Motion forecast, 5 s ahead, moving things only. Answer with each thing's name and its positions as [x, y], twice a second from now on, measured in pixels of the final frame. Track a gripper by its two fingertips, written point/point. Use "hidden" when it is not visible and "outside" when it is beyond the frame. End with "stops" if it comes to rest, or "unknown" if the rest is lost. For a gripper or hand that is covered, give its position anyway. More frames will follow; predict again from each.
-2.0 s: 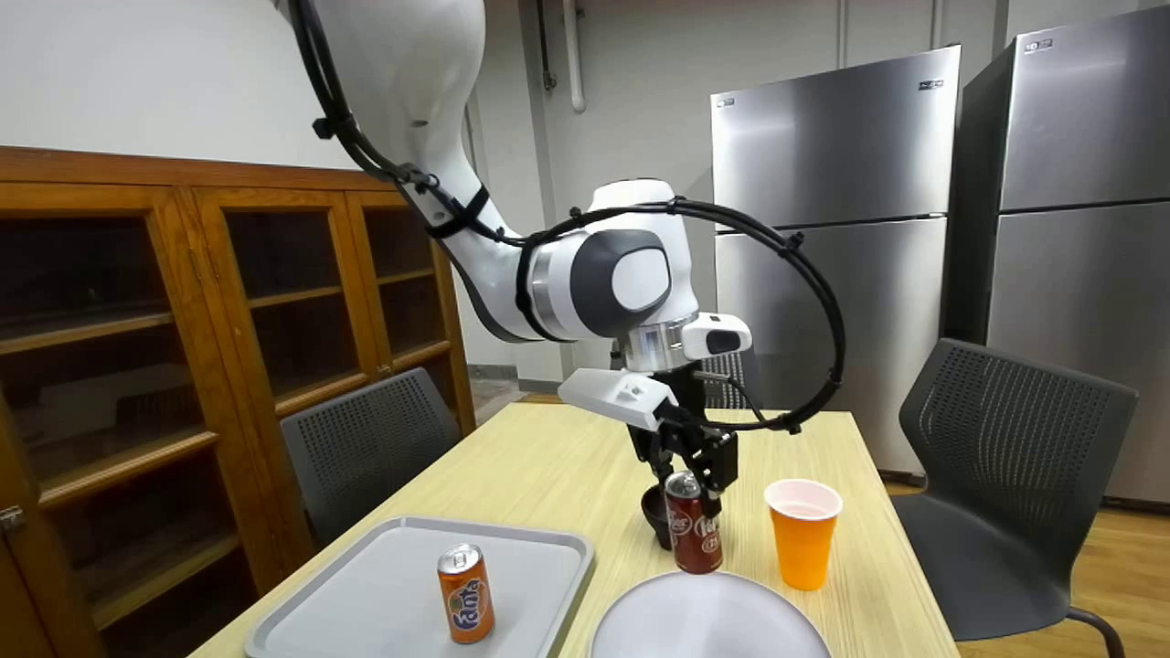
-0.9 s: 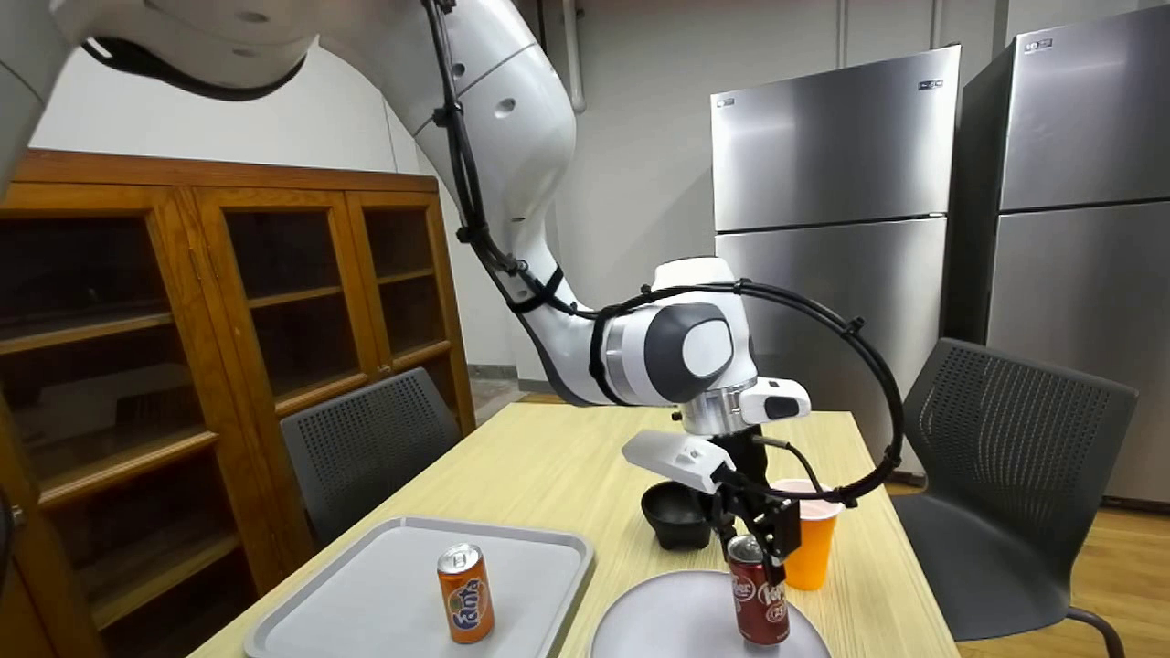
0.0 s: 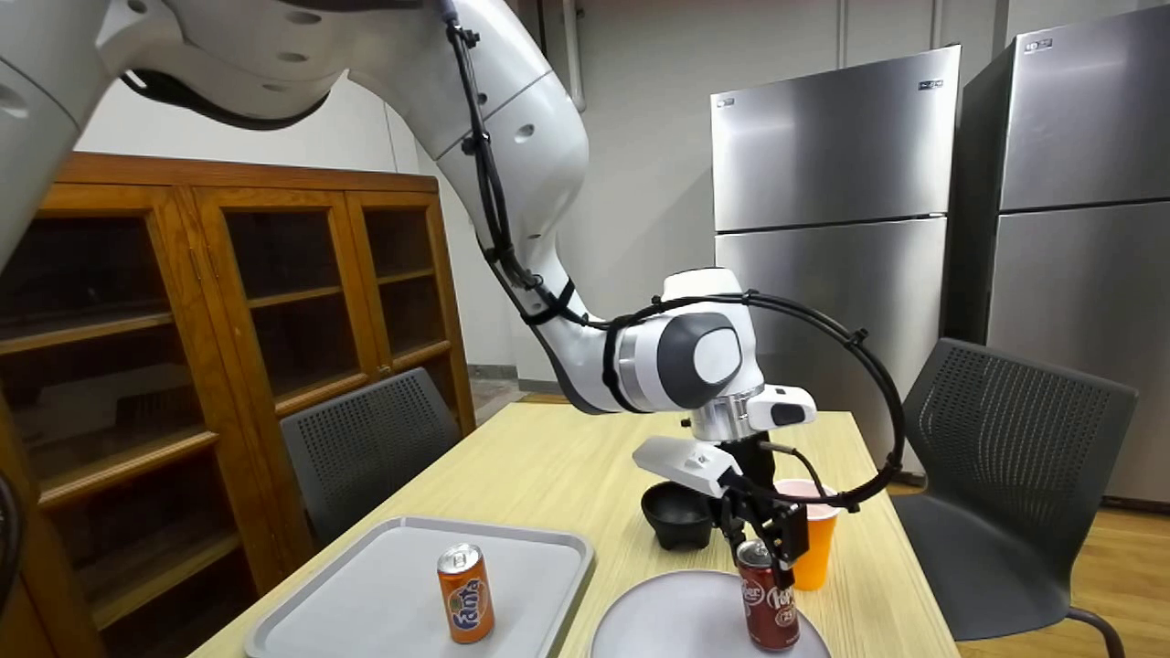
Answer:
gripper: [787, 586]/[746, 567] [796, 582]/[741, 558] [798, 524]/[738, 502] [739, 461]/[685, 449] [647, 438]/[597, 432] [557, 440]/[510, 435] [502, 480]/[454, 473] [482, 530]/[434, 517] [473, 566]/[427, 547] [466, 580]/[420, 561] [473, 579]/[428, 560]

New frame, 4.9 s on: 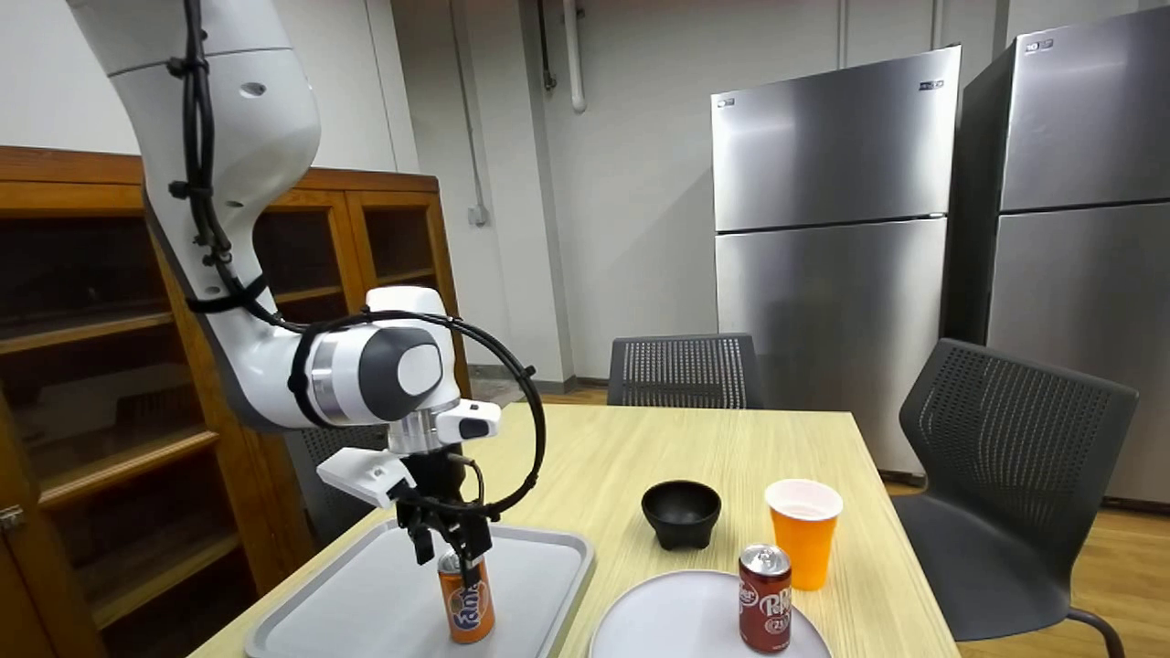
orange Fanta can: [466, 594] [466, 594] [461, 590] [462, 585] [475, 559] [514, 551] [570, 555] [610, 574] [637, 596] [654, 614] [663, 623]
gripper: [473, 580]/[427, 561] [476, 576]/[430, 557] [471, 578]/[440, 566] [472, 574]/[442, 561] [483, 549]/[452, 538] [524, 538]/[490, 527] [583, 544]/[546, 531] [624, 564]/[586, 546] [651, 585]/[612, 565] [669, 609]/[629, 588] [680, 613]/[638, 592]

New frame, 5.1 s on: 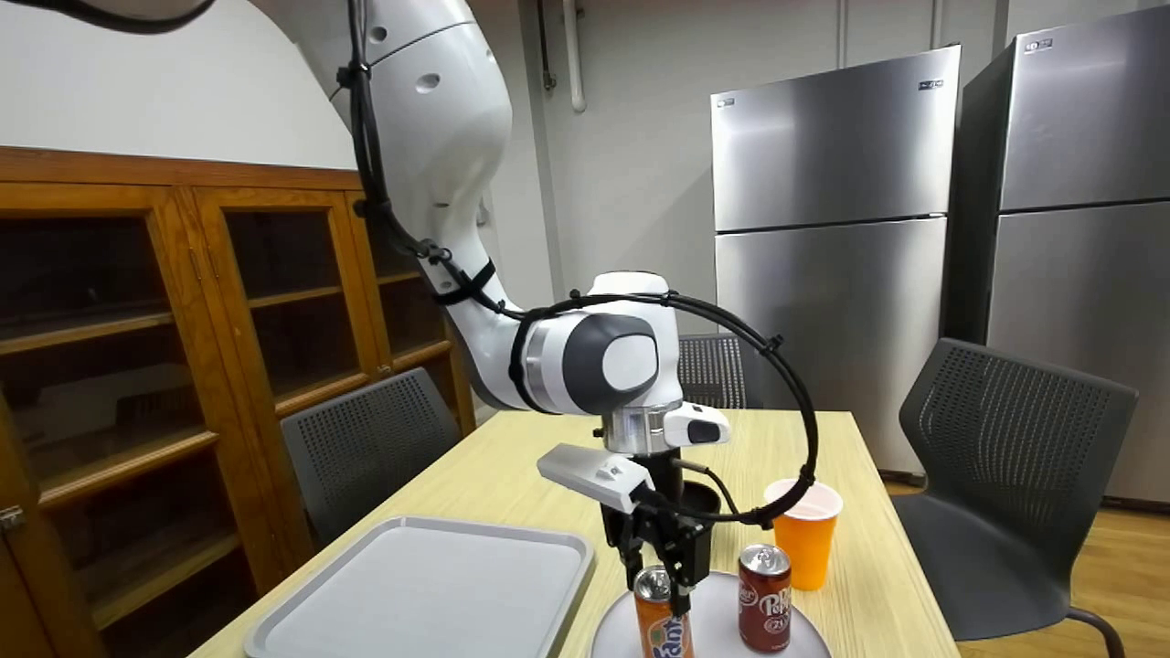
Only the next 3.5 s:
gripper: [682, 611]/[638, 590] [704, 571]/[643, 547] [701, 515]/[640, 501] [669, 468]/[610, 463] [615, 443]/[558, 442] [579, 431]/[523, 434] stops

